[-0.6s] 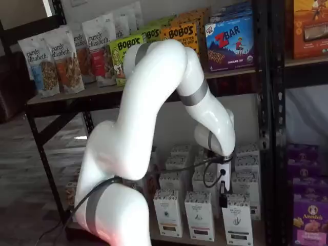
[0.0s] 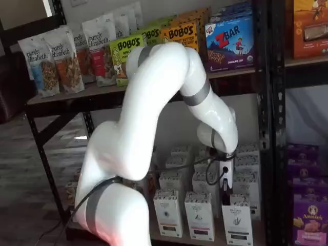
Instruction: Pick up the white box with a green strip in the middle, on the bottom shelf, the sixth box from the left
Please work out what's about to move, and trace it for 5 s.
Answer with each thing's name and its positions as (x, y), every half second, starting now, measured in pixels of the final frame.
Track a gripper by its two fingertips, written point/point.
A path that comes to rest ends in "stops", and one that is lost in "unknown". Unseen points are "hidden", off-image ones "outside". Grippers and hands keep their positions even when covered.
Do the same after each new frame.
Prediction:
white box with green strip: (237, 220) (237, 220) (237, 220) (237, 220) (237, 220) (237, 220) (237, 220) (237, 220) (237, 221) (235, 223) (229, 225)
gripper: (227, 202)/(227, 185) (230, 203)/(231, 186) (231, 201)/(231, 185) (233, 204)/(234, 188) (235, 211)/(235, 195) (236, 213)/(237, 196) (238, 212)/(238, 198) (237, 213)/(238, 200) (236, 213)/(237, 202) (235, 214)/(235, 202) (228, 217)/(228, 205)

